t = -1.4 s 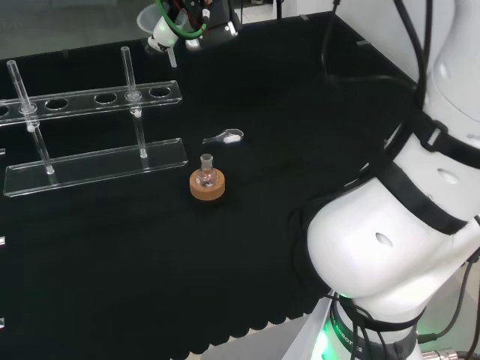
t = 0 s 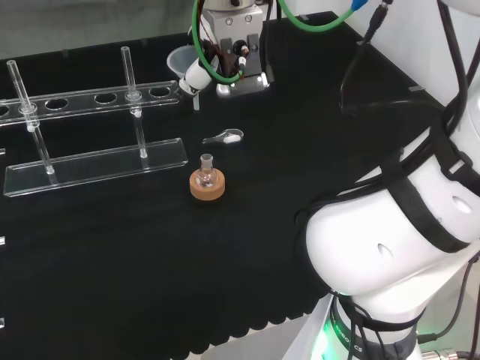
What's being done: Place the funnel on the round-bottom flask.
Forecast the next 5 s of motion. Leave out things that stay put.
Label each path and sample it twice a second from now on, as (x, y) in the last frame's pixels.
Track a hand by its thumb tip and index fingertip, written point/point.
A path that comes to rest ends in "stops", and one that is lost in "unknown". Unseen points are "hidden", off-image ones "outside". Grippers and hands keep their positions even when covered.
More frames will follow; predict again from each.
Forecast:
translucent plastic funnel: (186, 74) (193, 99) (195, 110) (198, 122) (198, 127) (198, 131) (199, 135) (201, 138) (203, 142) (202, 144) (202, 146)
white and silver robot hand: (180, 94)/(195, 74) (184, 118)/(200, 97) (186, 129)/(203, 109) (189, 140)/(205, 120) (189, 145)/(205, 125) (189, 149)/(205, 129) (190, 152)/(207, 133) (191, 155)/(209, 136) (192, 158)/(209, 140) (192, 160)/(209, 142) (191, 162)/(208, 143)

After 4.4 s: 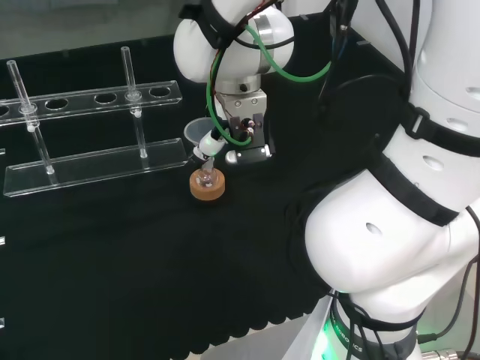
white and silver robot hand: (192, 160)/(209, 142) (191, 162)/(208, 143) (191, 164)/(207, 144) (192, 163)/(208, 141) (194, 163)/(208, 136) (192, 163)/(205, 125) (190, 161)/(201, 118) (187, 162)/(199, 116) (186, 163)/(202, 114) (186, 155)/(204, 103) (182, 137)/(199, 79)

